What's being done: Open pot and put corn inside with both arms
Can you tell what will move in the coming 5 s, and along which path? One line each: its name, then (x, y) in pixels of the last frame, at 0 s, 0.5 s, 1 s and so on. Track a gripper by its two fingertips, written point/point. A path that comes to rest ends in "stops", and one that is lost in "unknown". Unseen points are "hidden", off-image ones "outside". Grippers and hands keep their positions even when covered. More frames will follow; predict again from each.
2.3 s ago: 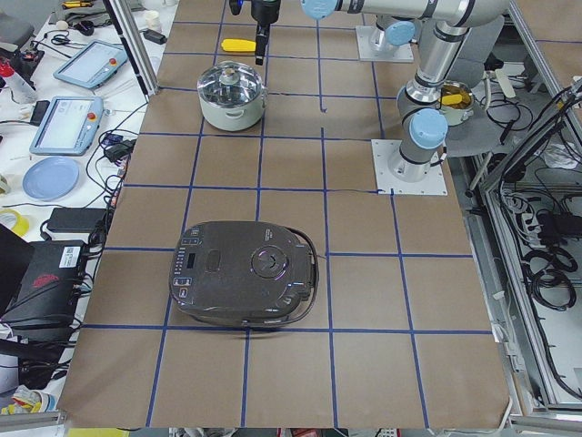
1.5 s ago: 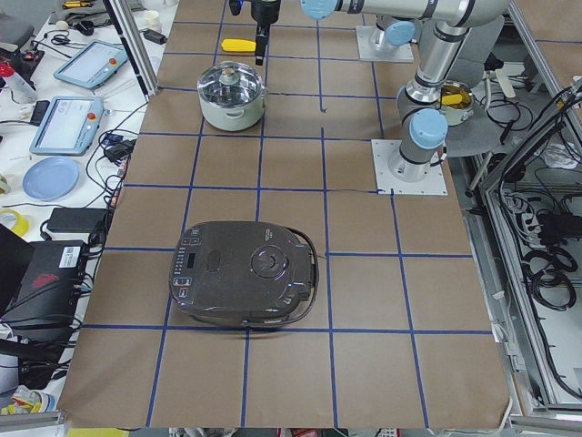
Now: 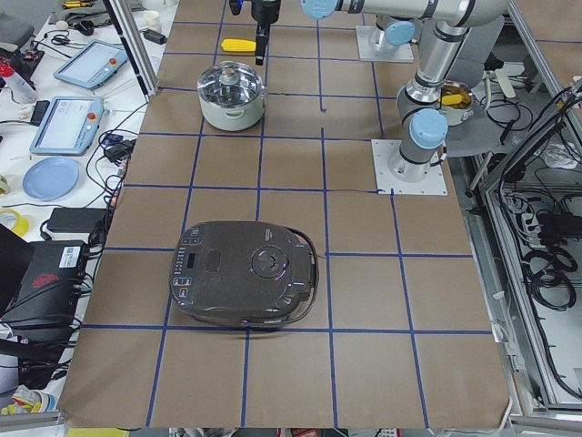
glass pot lid: (230, 83) (230, 83) (230, 83) (230, 83) (230, 83) (230, 83) (225, 91) (217, 101) (213, 114) (224, 144) (236, 174)
yellow corn cob: (241, 46) (241, 46) (241, 46) (241, 46) (241, 46) (241, 46) hidden hidden hidden hidden (232, 25)
right gripper: (259, 65)/(260, 56) (249, 71)/(249, 63) (238, 78)/(238, 69) (231, 79)/(231, 70) (227, 79)/(227, 70) (227, 82)/(227, 75) (222, 89)/(222, 82) (214, 98)/(214, 92) (209, 110)/(209, 104) (221, 141)/(221, 135) (233, 173)/(233, 166)

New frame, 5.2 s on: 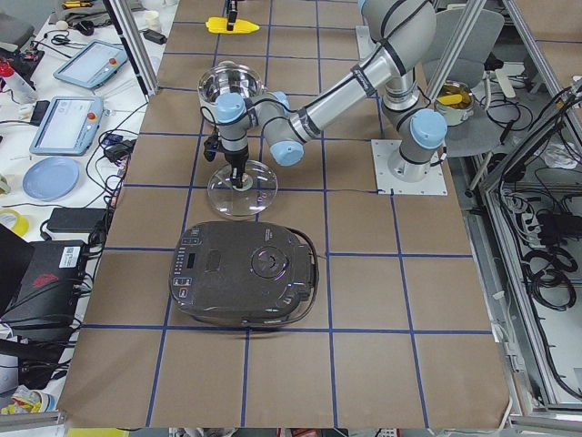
yellow corn cob: (232, 25) (233, 47) (233, 69) (234, 84) (235, 89) (236, 94) (234, 96) stops
left gripper: (230, 30)/(231, 22) (231, 52)/(232, 43) (232, 73)/(232, 65) (233, 89)/(233, 81) (234, 96)/(234, 86) (235, 101)/(235, 91) (233, 84)/(233, 74) (231, 66)/(231, 58) outside outside outside
right gripper: (238, 188)/(238, 180) (239, 183)/(239, 176) (240, 179)/(240, 171) (244, 160)/(243, 151) (251, 115)/(250, 107) (258, 72)/(258, 64) (263, 64)/(263, 56) (268, 56)/(268, 48) stops

